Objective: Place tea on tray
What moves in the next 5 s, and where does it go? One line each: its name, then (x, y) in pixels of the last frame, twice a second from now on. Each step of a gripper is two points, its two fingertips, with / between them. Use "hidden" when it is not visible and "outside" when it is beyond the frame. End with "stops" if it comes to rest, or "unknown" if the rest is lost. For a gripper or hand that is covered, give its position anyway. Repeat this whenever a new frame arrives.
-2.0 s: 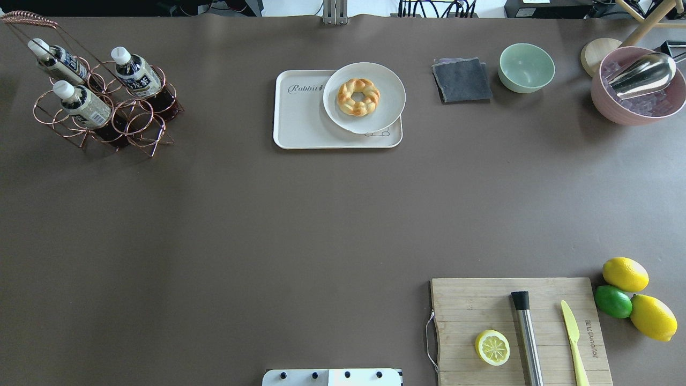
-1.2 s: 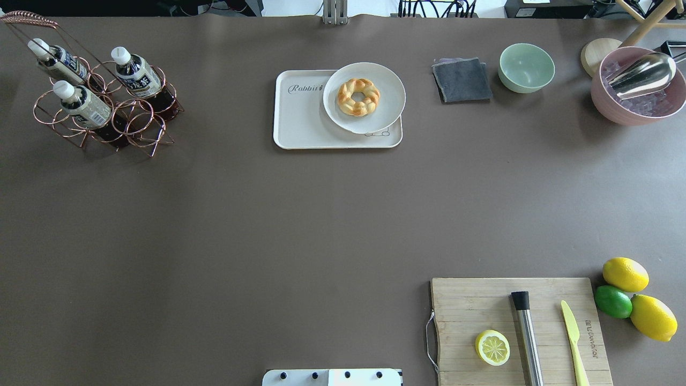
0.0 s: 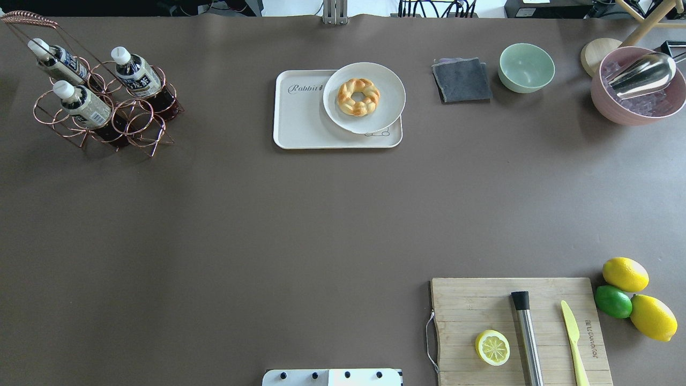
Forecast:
robot's left gripper: outside outside outside outside outside outside outside (30, 93)/(72, 103) (50, 84)/(91, 93) (47, 90)/(86, 99) (54, 91)/(83, 98)

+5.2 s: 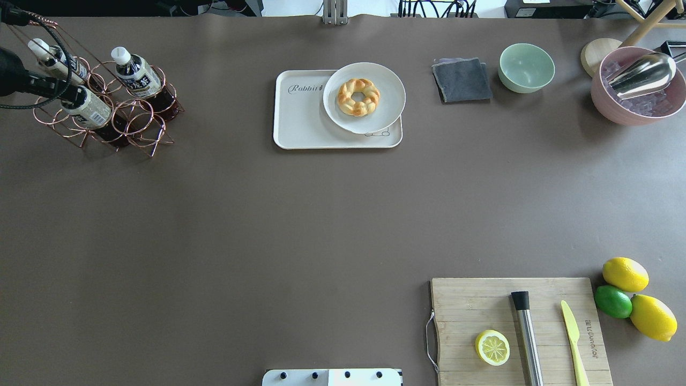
tea bottle with white cap: (94, 116) (94, 116) (91, 106) (80, 94) (64, 80) (99, 92) (190, 133) (272, 173) (302, 194) (316, 206) (322, 208)
robot's left gripper: (54, 90)/(83, 97) (58, 91)/(82, 96) (62, 84)/(76, 87) (41, 57)/(57, 60) (8, 39)/(26, 42) (6, 52)/(25, 54) (160, 102)/(179, 104) (253, 144)/(271, 147) (291, 177)/(308, 179) (306, 184)/(323, 187) (315, 183)/(332, 186)

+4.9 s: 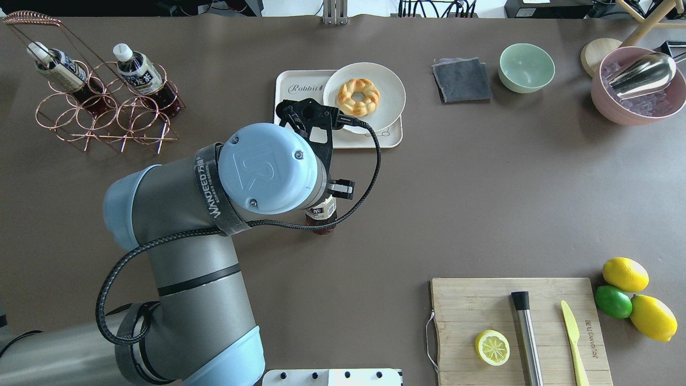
tea bottle with white cap: (320, 207) (328, 210) (336, 213) (336, 214) (336, 214) (336, 214) (336, 214) (336, 214) (336, 214) (338, 207) (347, 182)
robot's left gripper: (314, 183)/(331, 186) (317, 187)/(335, 190) (318, 186)/(340, 189) (290, 169)/(341, 176) (190, 119)/(243, 132) (66, 74)/(118, 97) (39, 66)/(90, 91) (29, 73)/(78, 97) (30, 75)/(78, 98) (29, 76)/(77, 99) outside/(30, 98)
robot's right gripper: outside outside outside (672, 122)/outside (521, 124)/(565, 125) (376, 168)/(421, 160) (326, 183)/(365, 170) (319, 190)/(355, 177) (320, 198)/(353, 185) (329, 194)/(345, 188) (342, 150)/(360, 146)

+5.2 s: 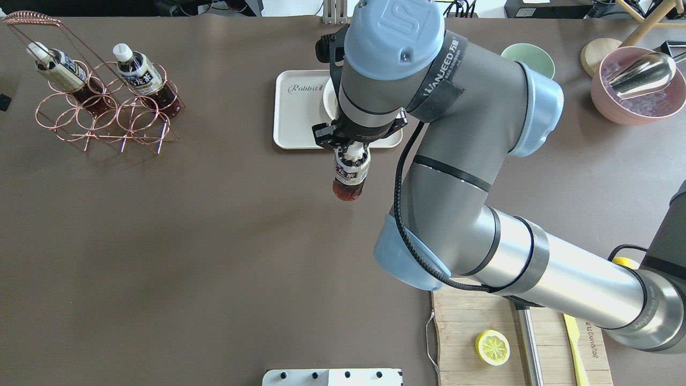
tea bottle with white cap: (350, 170) (353, 140) hidden (296, 85) stops
robot's left gripper: outside/(1, 104) outside outside outside outside outside outside outside outside outside outside
robot's right gripper: (349, 134)/(367, 131) (311, 66)/(328, 64) (286, 44)/(302, 44) (283, 52)/(299, 51) (283, 53)/(298, 52) (268, 47)/(310, 46) (343, 45)/(389, 42) (548, 54)/(592, 41) outside outside outside

